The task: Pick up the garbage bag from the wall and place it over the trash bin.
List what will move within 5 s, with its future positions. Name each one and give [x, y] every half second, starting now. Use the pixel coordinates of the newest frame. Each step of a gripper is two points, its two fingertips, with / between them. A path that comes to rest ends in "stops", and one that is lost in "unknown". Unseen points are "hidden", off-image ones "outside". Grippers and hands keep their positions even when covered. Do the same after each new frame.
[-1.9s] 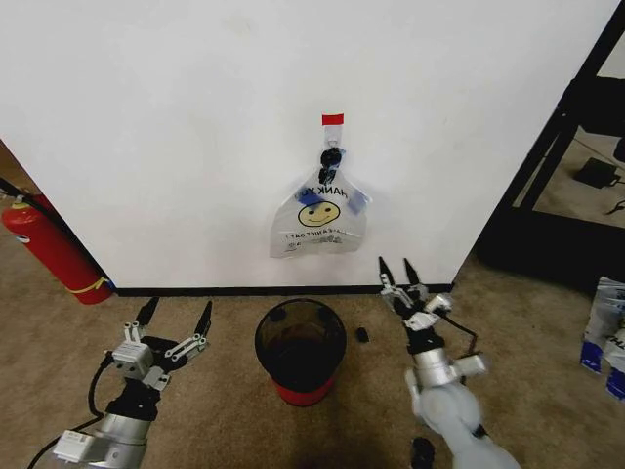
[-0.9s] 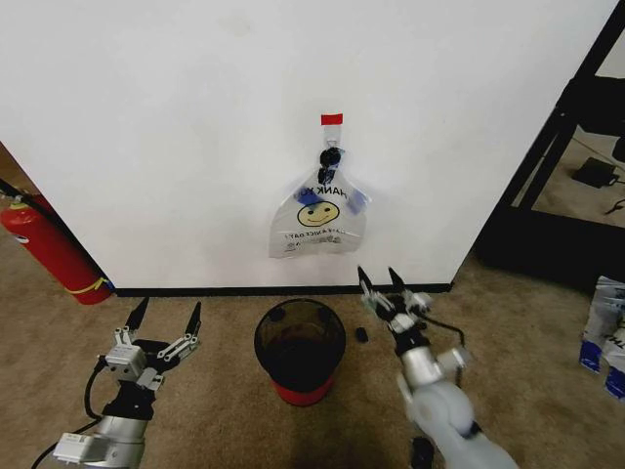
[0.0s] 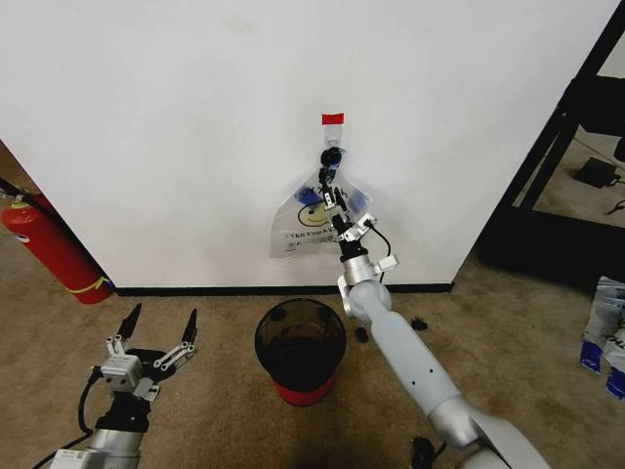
translucent smiley plastic bag with blue handles: [321, 214] [321, 214] [321, 214] [321, 214] [324, 217] [336, 226] [346, 244] [353, 253] [358, 256] [346, 240] [335, 220]
robot's left gripper: [139, 306]/[190, 310] [142, 308]/[193, 312] [145, 310]/[195, 314] [144, 313]/[194, 317] [144, 313]/[194, 317] [143, 311]/[195, 316] [146, 308]/[198, 314] [144, 307]/[196, 314] [144, 307]/[197, 313] [149, 304]/[200, 309] [182, 262]/[227, 279]
robot's right gripper: [336, 190]/[326, 183] [334, 185]/[329, 180] [329, 181]/[326, 178] [327, 178]/[327, 178] [334, 208]/[334, 208] [352, 257]/[352, 257] [362, 297]/[362, 297] [369, 317]/[369, 317] [377, 331]/[377, 331] [372, 290]/[372, 290] [351, 269]/[351, 269]

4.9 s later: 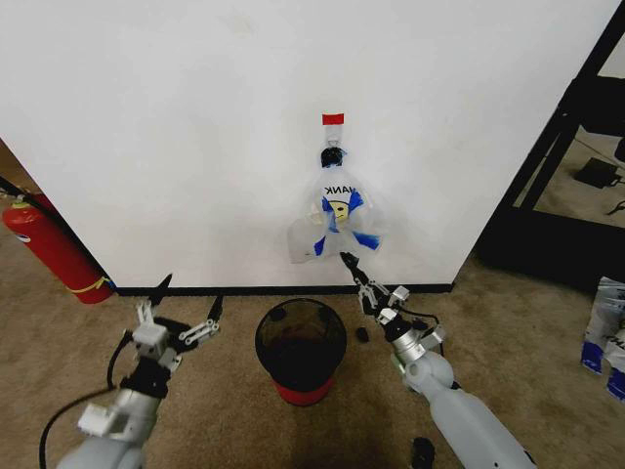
robot's left gripper: [171, 277]/[219, 290] [233, 240]/[270, 264] [299, 224]/[333, 247] [333, 206]/[355, 230] [328, 217]/[344, 244] [328, 228]/[334, 240] [328, 237]/[328, 237] [332, 233]/[332, 233] [325, 234]/[325, 234] [320, 236]/[320, 236] [317, 240]/[317, 240]
robot's right gripper: [353, 267]/[353, 267] [349, 272]/[349, 272] [352, 273]/[352, 273] [370, 265]/[370, 265] [369, 265]/[369, 265] [365, 263]/[365, 263] [371, 266]/[370, 266] [369, 269]/[369, 269] [369, 283]/[359, 295] [395, 242]/[371, 269] [380, 215]/[364, 252]

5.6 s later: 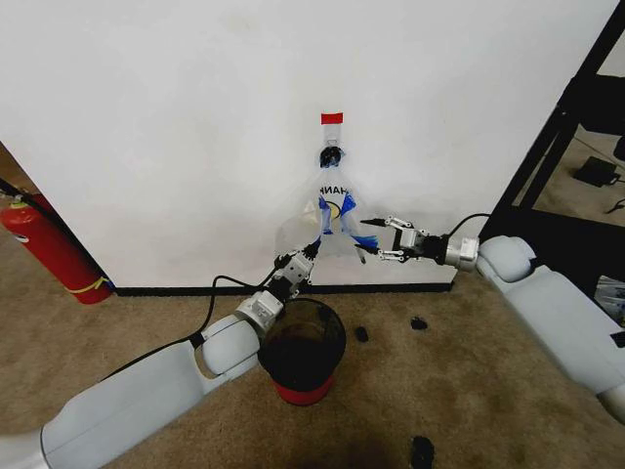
translucent smiley plastic bag with blue handles: [328, 218] [329, 218] [329, 218] [329, 222] [325, 233] [330, 288] [308, 269] [303, 294] [304, 299] [308, 294] [307, 305]
robot's left gripper: [317, 241]/[317, 242] [312, 243]/[313, 243] [312, 244]/[312, 244] [312, 243]/[312, 243] [283, 251]/[284, 251] [266, 256]/[266, 256] [228, 233]/[228, 233] [232, 268]/[232, 268] [245, 280]/[245, 280] [246, 264]/[247, 264] [253, 287]/[253, 287]
robot's right gripper: [367, 223]/[361, 245] [359, 229]/[358, 248] [364, 233]/[363, 245] [384, 244]/[384, 244] [384, 267]/[384, 268] [383, 273]/[383, 273] [376, 238]/[376, 238] [368, 272]/[368, 272] [370, 268]/[370, 268] [381, 246]/[381, 246] [371, 262]/[371, 262]

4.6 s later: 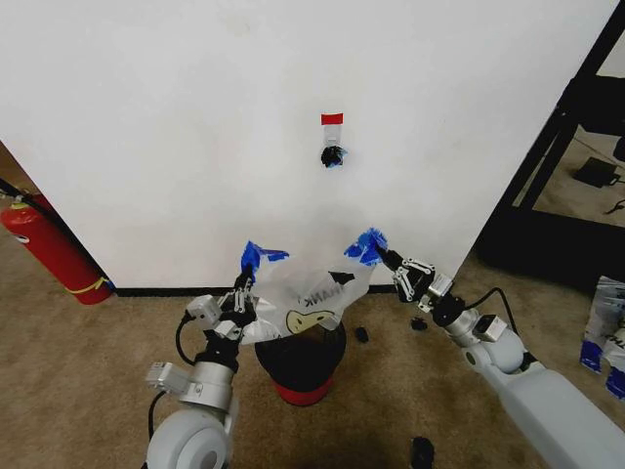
translucent smiley plastic bag with blue handles: [309, 292] [307, 308] [302, 331] [298, 338] [312, 347] [315, 356] [315, 361] [311, 362] [313, 360] [314, 365] [314, 366]
robot's left gripper: [247, 266]/[248, 266] [252, 291]/[252, 291] [255, 326]/[255, 326] [253, 329]/[253, 329] [255, 353]/[255, 353] [257, 361]/[257, 361] [254, 385]/[254, 385] [259, 379]/[259, 379] [260, 378]/[260, 378] [252, 385]/[259, 389] [216, 383]/[246, 400]
robot's right gripper: [380, 248]/[380, 248] [369, 265]/[369, 265] [350, 294]/[350, 294] [337, 316]/[337, 317] [370, 345]/[370, 345] [373, 365]/[373, 365] [376, 378]/[376, 378] [365, 368]/[365, 368] [370, 358]/[370, 358] [377, 363]/[374, 376] [396, 357]/[402, 401]

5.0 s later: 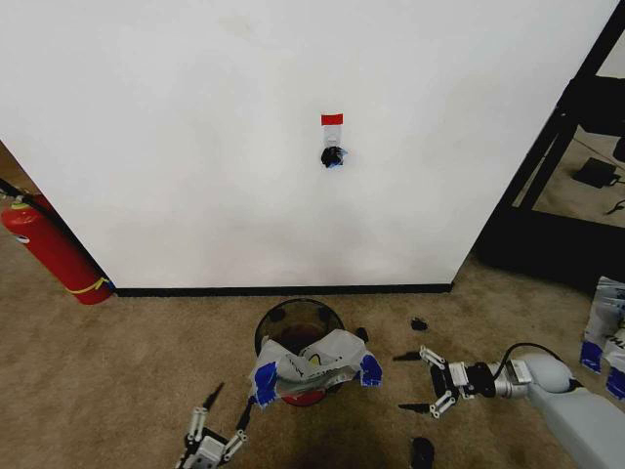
robot's left gripper: [216, 383]/[246, 400] [223, 316]/[259, 347] [271, 326]/[287, 375] [273, 332]/[285, 377] [293, 337]/[301, 382] [305, 308]/[312, 348] [296, 296]/[305, 333] [277, 306]/[294, 348] [266, 255]/[290, 285] [293, 281]/[315, 305] [288, 287]/[304, 313]
robot's right gripper: [396, 357]/[402, 401] [379, 319]/[373, 361] [369, 329]/[369, 374] [344, 322]/[339, 364] [357, 297]/[343, 332] [378, 290]/[360, 323] [378, 293]/[360, 326] [381, 292]/[362, 326] [386, 293]/[366, 326] [425, 261]/[398, 291] [435, 280]/[406, 312]

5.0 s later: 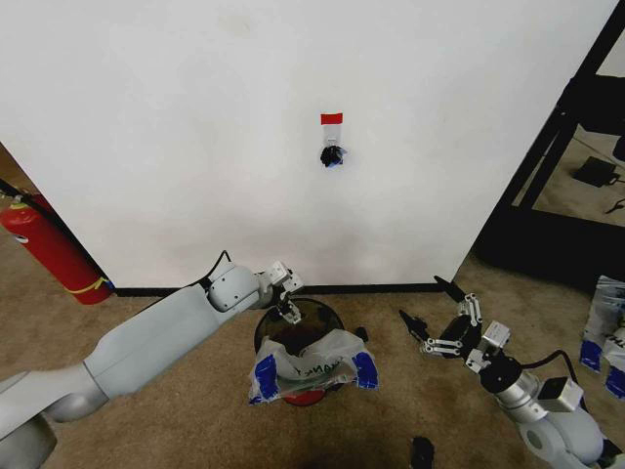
translucent smiley plastic bag with blue handles: [313, 365] [313, 365] [303, 346] [293, 327] [297, 334] [304, 347] [310, 360] stops
black and red trash bin: [301, 351] [301, 351] [284, 334] [268, 317] [270, 329] [276, 348] [281, 363] stops
robot's left gripper: [288, 287]/[304, 313] [286, 298]/[294, 312] [288, 315]/[289, 317] [244, 292]/[244, 292] [234, 335]/[234, 335] [238, 354]/[238, 354] [246, 364]/[248, 363] [218, 358]/[241, 351] [246, 311]/[286, 323] [302, 315]/[338, 335] [312, 335]/[337, 345]
robot's right gripper: [435, 280]/[406, 312] [431, 286]/[404, 319] [432, 290]/[404, 324] [415, 284]/[391, 317] [393, 291]/[372, 329] [393, 292]/[373, 330] [391, 292]/[370, 330] [388, 292]/[368, 330] [427, 258]/[396, 282] [441, 269]/[406, 284] [430, 279]/[396, 296]

